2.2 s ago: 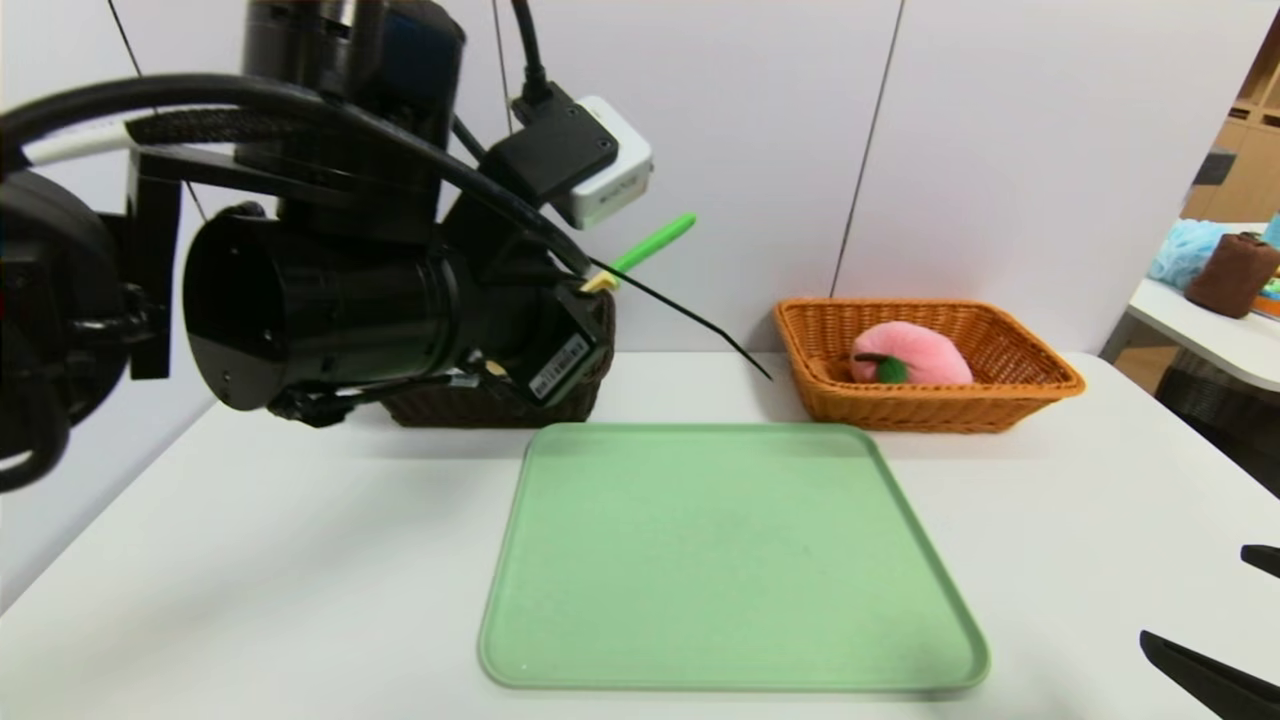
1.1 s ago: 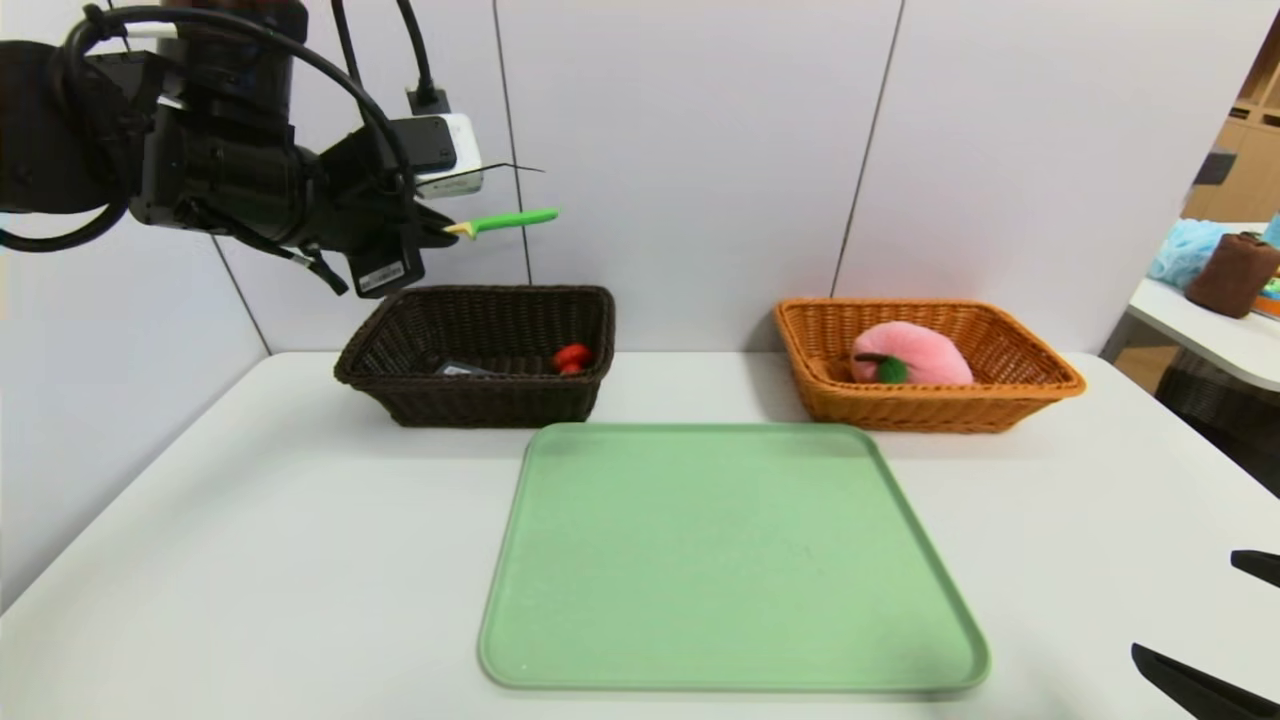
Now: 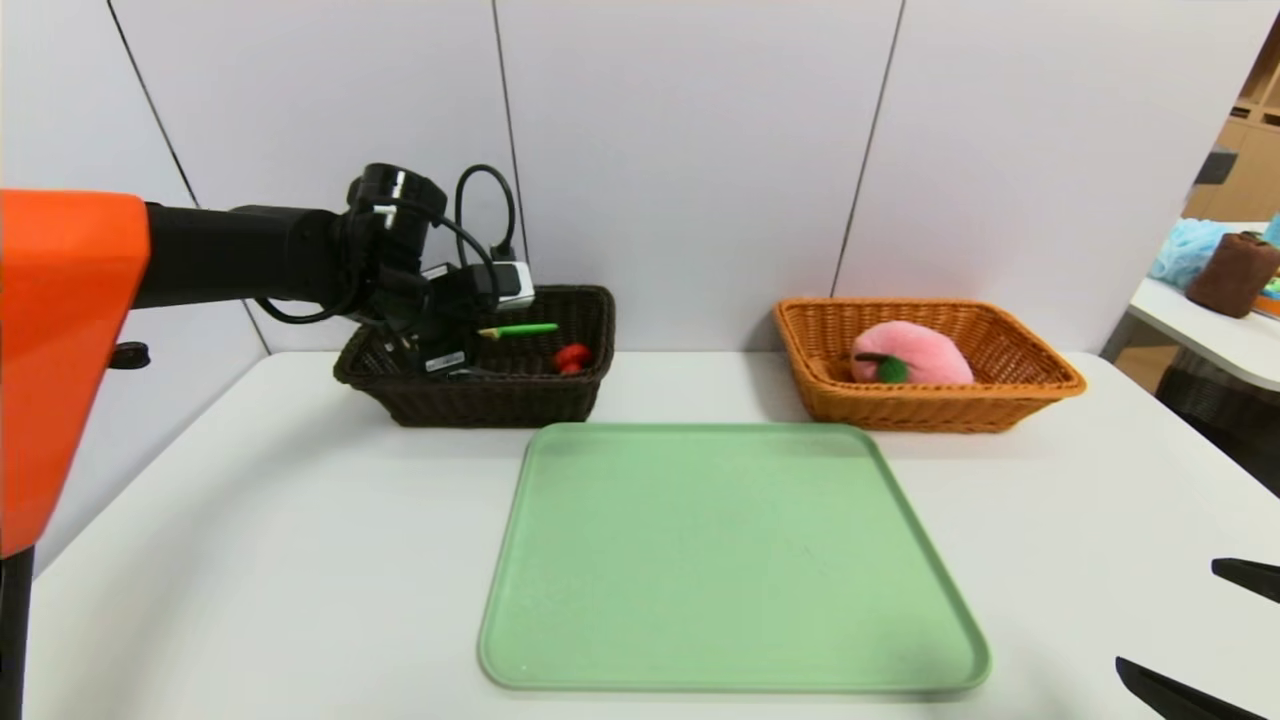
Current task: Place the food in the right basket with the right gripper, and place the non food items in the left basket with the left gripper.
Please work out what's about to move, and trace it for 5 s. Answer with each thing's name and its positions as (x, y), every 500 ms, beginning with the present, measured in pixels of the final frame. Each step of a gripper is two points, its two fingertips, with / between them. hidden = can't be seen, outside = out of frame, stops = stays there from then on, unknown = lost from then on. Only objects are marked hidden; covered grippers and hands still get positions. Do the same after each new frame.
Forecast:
green-handled pasta spoon: (490, 332) (487, 350) (484, 366) stops
robot's left gripper: (482, 336)/(482, 338) (475, 317)/(484, 355) (457, 260)/(474, 324) (476, 148)/(522, 237) (403, 105)/(496, 183) (266, 257)/(377, 338) (158, 378)/(276, 461) (74, 445)/(205, 525) (8, 529)/(151, 602) outside/(116, 671) outside
robot's right gripper: (1121, 670)/(1210, 575) (1114, 677)/(1202, 580) (1114, 679)/(1202, 581) (1113, 669)/(1203, 571) (1112, 669)/(1202, 571) (1112, 660)/(1204, 564) (1116, 661)/(1211, 569) (1129, 643)/(1231, 559) (1168, 631)/outside (1222, 641)/outside (1258, 709)/outside

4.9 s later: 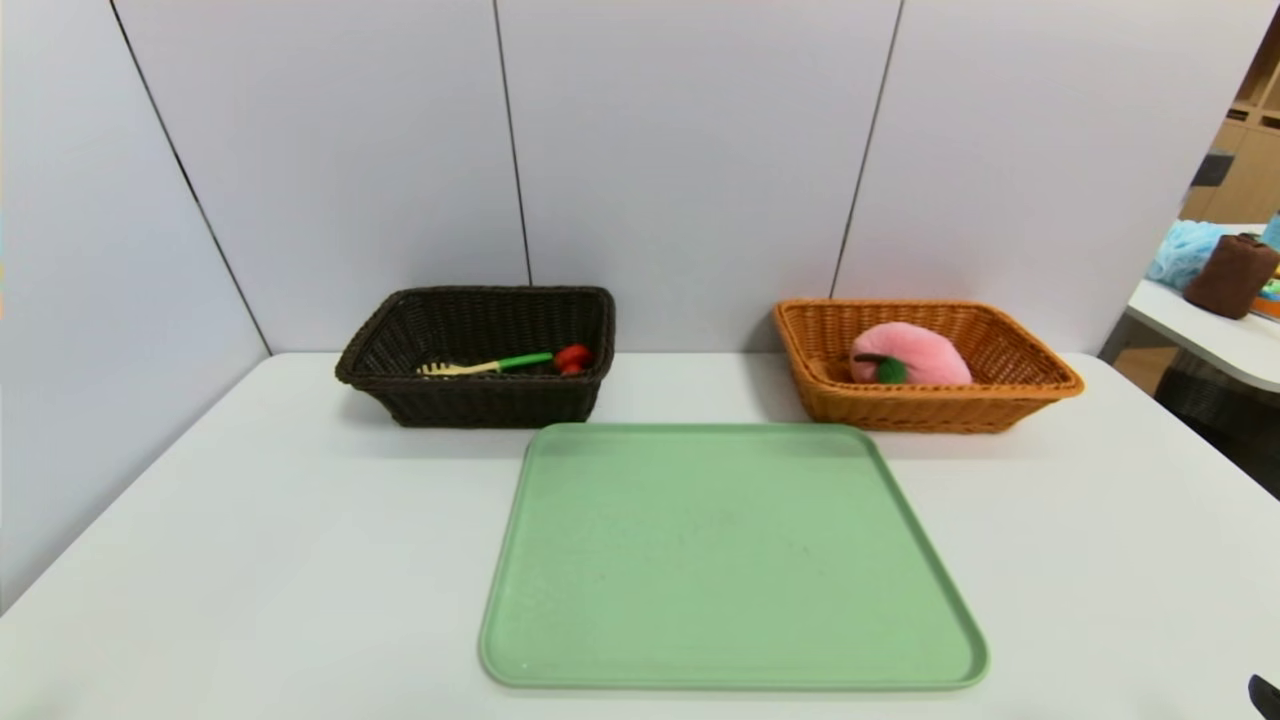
robot's right gripper: (1253, 689)/outside outside outside outside outside outside outside outside stops

